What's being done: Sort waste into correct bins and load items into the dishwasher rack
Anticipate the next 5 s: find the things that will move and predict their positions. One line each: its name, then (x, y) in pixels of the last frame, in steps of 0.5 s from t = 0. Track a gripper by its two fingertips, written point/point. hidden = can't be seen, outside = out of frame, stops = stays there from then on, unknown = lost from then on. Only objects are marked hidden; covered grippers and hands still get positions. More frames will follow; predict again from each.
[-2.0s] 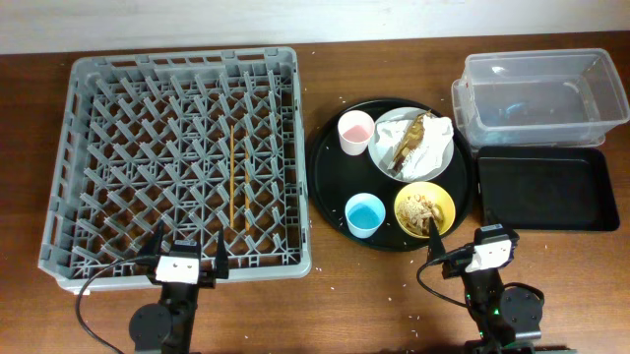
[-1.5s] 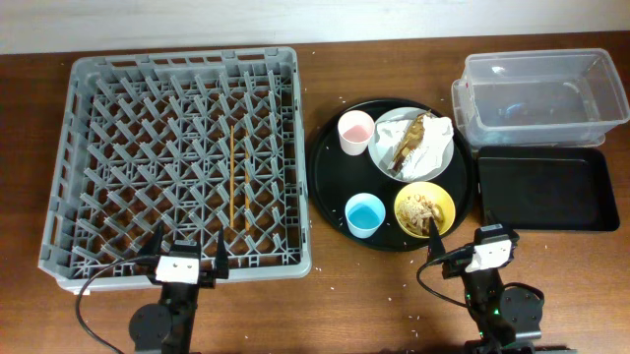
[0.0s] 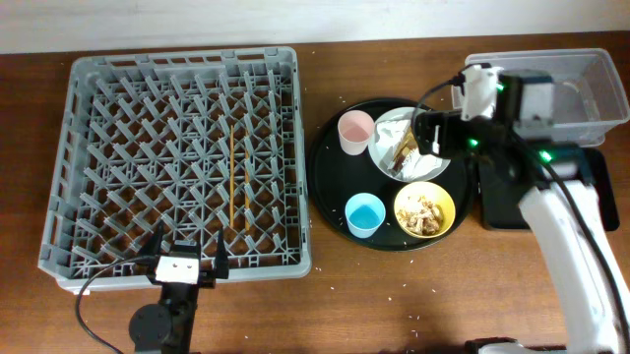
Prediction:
gold-brown wrapper: (408, 143) (408, 143) (406, 150) (525, 73) (518, 98) (522, 95) (522, 95) (522, 95) hidden (522, 95) (522, 95)
white crumpled napkin: (425, 147) (425, 147) (418, 148) (539, 88) (540, 113) stops
white crumpled napkin: (400, 137) (400, 137) (403, 132) (406, 130) (406, 130) (408, 135) (440, 132) (509, 108) stops
yellow bowl: (424, 209) (424, 209) (428, 207) (428, 207) (428, 207) (428, 207) (428, 207) (428, 207) (428, 207) (429, 208) (460, 197)
food scraps: (421, 213) (421, 213) (424, 212) (424, 212) (424, 212) (424, 212) (424, 212) (424, 212) (424, 212) (425, 213) (460, 206)
robot's right gripper: (414, 123)/(462, 117) (405, 123)/(437, 149) (412, 143)/(413, 143) (540, 49)/(551, 62) (408, 77)/(439, 90) (388, 128)/(418, 125) (467, 49)/(467, 49) (495, 60)/(531, 81) (405, 171)/(437, 178) (394, 205)/(403, 207) (426, 157)/(427, 157)

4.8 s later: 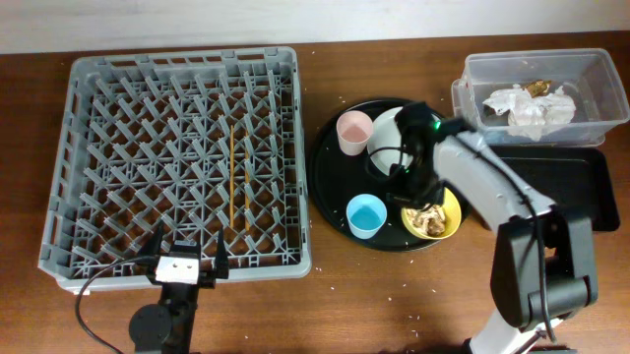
yellow bowl: (431, 211) (502, 175) (545, 162) (558, 157) (529, 165) (478, 185) (427, 205) (422, 205) stops
food scraps: (427, 216) (509, 190) (535, 193) (533, 200) stops
blue cup: (366, 216) (365, 216) (364, 215) (364, 215) (364, 215) (364, 215) (364, 215) (371, 147) (327, 134) (272, 140) (272, 145)
robot's left gripper: (163, 223)/(218, 227) (163, 223)/(218, 227) (163, 223)/(218, 227) (163, 223)/(218, 227) (163, 223)/(218, 227) (163, 223)/(218, 227) (175, 153)/(228, 166) (240, 170)/(271, 170) (283, 153)/(285, 141) (280, 152)/(281, 136) (275, 149)/(274, 136)
robot's right gripper: (403, 204)/(404, 204) (512, 141)/(512, 141) (548, 153)/(548, 153) (582, 146)/(581, 146) (449, 141)/(449, 141) (403, 198)/(421, 200) (372, 207)/(385, 206) (379, 173)/(379, 173) (311, 119)/(312, 119) (289, 143)/(289, 143) (290, 146)/(290, 146)

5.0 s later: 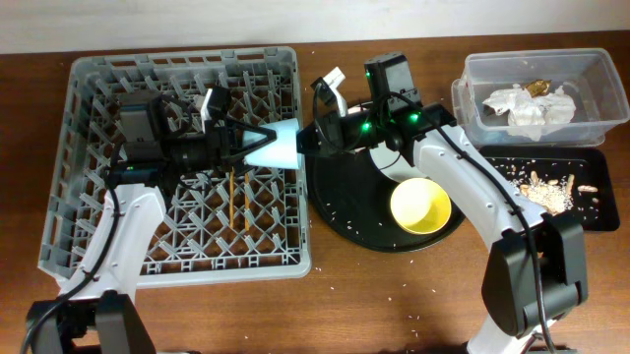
blue cup: (272, 145) (262, 108) (269, 158) (275, 208) (277, 218) stops
pink cup: (357, 129) (357, 129) (357, 129) (357, 129) (371, 89) (299, 100) (271, 105) (260, 104) (255, 102) (262, 106) (281, 143)
robot's left gripper: (275, 149)/(274, 136) (253, 113)/(260, 103) (249, 189)/(282, 189) (259, 145)/(310, 149) (246, 114)/(281, 102) (297, 117)/(294, 116) (273, 113)/(270, 108) (257, 112)/(254, 103) (265, 111)/(261, 103) (269, 106)/(266, 103) (259, 146)/(288, 154)
robot's right gripper: (290, 146)/(290, 146) (381, 121)/(409, 132) (427, 109)/(471, 115) (385, 101)/(421, 107) (374, 119)/(374, 119) (292, 105)/(293, 105) (280, 107)/(280, 107) (272, 104)/(272, 104) (260, 103)/(261, 103) (289, 92)/(311, 97) (388, 128)/(423, 132)

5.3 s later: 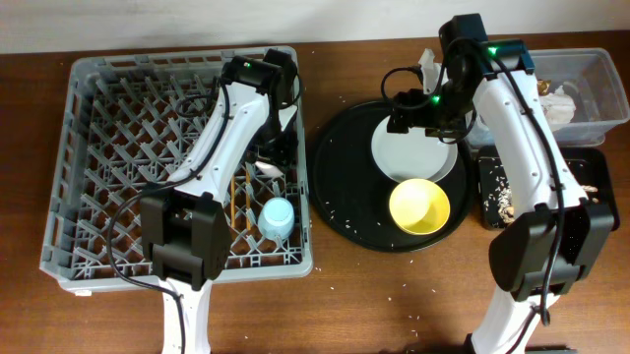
yellow bowl: (420, 206) (420, 206) (374, 169) (311, 119) (247, 69) (241, 67) (256, 81) (271, 95) (275, 99) stops
grey plate: (414, 148) (414, 148) (414, 148) (414, 148) (414, 148) (415, 152) (416, 158) (416, 165) (323, 107) (232, 72) (222, 83)
robot's left gripper: (256, 161)/(284, 169) (255, 151)/(293, 161) (353, 145)/(388, 160) (393, 202)/(393, 202) (193, 47)/(193, 47) (234, 75)/(234, 75) (293, 98)/(328, 108) (369, 151)/(379, 153) (360, 113)/(360, 113) (178, 46)/(178, 46) (206, 65)/(225, 71)
robot's right gripper: (389, 129)/(425, 132) (390, 123)/(423, 126) (483, 96)/(526, 110) stops

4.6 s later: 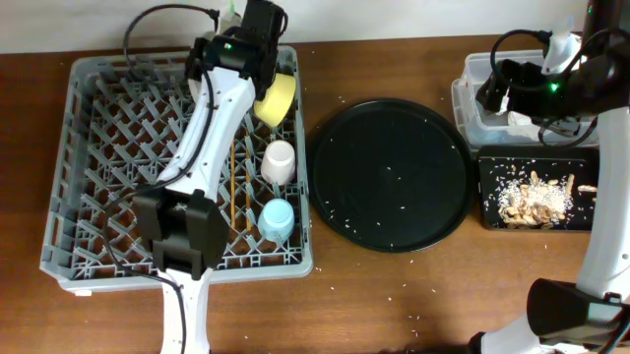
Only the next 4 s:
grey plate: (219, 77) (223, 86) stops
robot's left gripper: (188, 64)/(188, 64) (227, 47)/(260, 55) (256, 58)/(306, 70) (258, 58)/(307, 71) (258, 58)/(307, 71) (169, 77)/(230, 89) (152, 216)/(211, 219) (162, 223)/(217, 227) (162, 223)/(217, 227)
robot's right gripper: (479, 96)/(529, 114) (479, 96)/(529, 114) (481, 95)/(533, 111) (429, 204)/(481, 193) (425, 219)/(474, 210) stops

